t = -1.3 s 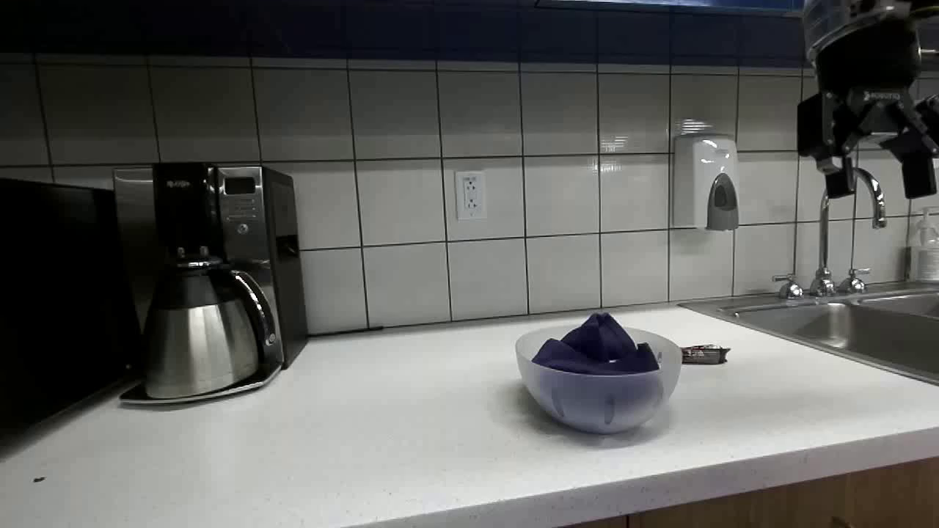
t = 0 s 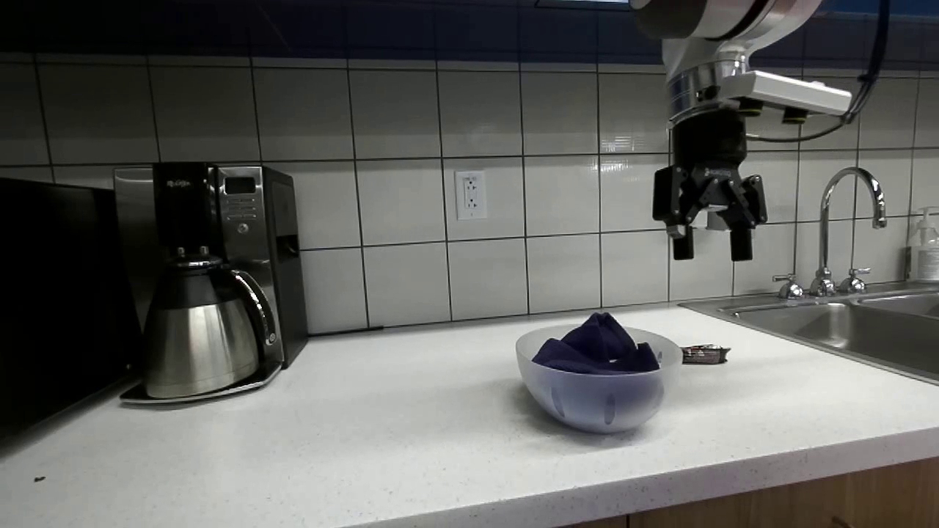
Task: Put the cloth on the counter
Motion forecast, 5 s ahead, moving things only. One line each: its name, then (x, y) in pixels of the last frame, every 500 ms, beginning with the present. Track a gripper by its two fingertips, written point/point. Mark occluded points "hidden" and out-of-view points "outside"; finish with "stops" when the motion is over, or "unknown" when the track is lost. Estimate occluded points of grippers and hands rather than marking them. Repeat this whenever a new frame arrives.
purple cloth: (597, 371) (597, 371) (597, 371) (597, 371) (596, 370) (596, 370) (599, 373) (600, 374) (603, 367) (608, 326) (626, 273)
gripper: (739, 261)/(690, 260) (677, 283)/(629, 282) (632, 307)/(588, 309) (598, 332)/(559, 334) (577, 356)/(545, 365) (571, 372)/(544, 386) (573, 377)/(558, 387) (568, 383)/(566, 384) (577, 355)/(576, 355) (589, 277)/(587, 277) (612, 215)/(610, 215)

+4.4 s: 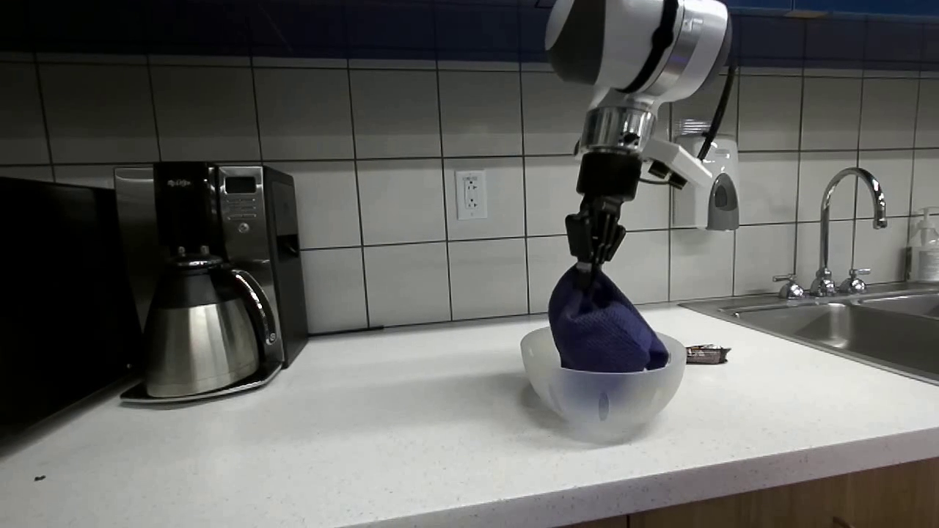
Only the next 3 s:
purple cloth: (606, 339) (617, 277) (680, 277) (746, 282) (794, 298) (792, 342) (789, 380)
gripper: (586, 291)/(584, 292) (606, 225)/(605, 225) (637, 194)/(636, 194) (718, 204)/(716, 204) (773, 253)/(771, 253) (774, 309)/(772, 309) (788, 337)/(769, 341)

